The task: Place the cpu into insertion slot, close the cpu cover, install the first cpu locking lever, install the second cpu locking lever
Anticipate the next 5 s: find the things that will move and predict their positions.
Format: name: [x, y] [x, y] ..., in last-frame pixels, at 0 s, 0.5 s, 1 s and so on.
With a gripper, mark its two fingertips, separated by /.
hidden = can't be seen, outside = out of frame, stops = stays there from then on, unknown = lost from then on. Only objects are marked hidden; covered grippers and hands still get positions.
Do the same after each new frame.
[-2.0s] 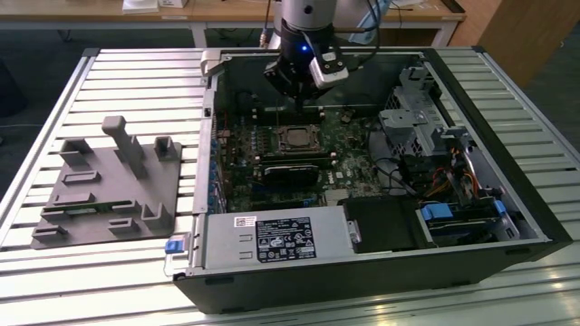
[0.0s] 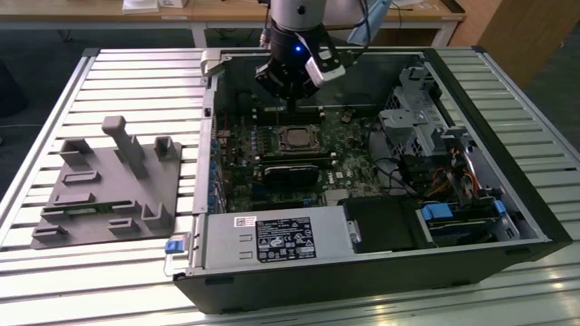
metal CPU locking lever: [277, 113] [277, 113] [277, 113] [277, 113] [277, 113] [278, 113] [278, 113] [279, 113] [279, 113] [285, 115] [292, 119]
gripper: [290, 117]/[290, 117] [287, 118]/[286, 118] [282, 118]/[281, 118] [278, 118]/[278, 118] [276, 118]/[276, 118] [274, 116]/[274, 116] [272, 115]/[271, 115] [271, 113]/[271, 113] [274, 113]/[274, 113] [283, 113]/[283, 113] [289, 112]/[289, 112]

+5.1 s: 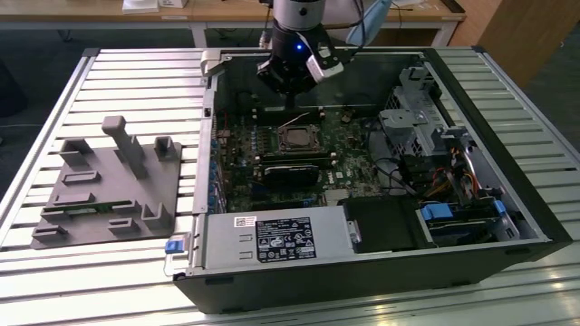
gripper: [289, 111]/[288, 111] [289, 111]/[289, 111] [290, 111]/[289, 111] [290, 112]/[289, 112] [291, 113]/[291, 113] [293, 115]/[292, 115] [293, 117]/[293, 117] [295, 117]/[295, 117] [297, 118]/[297, 118] stops

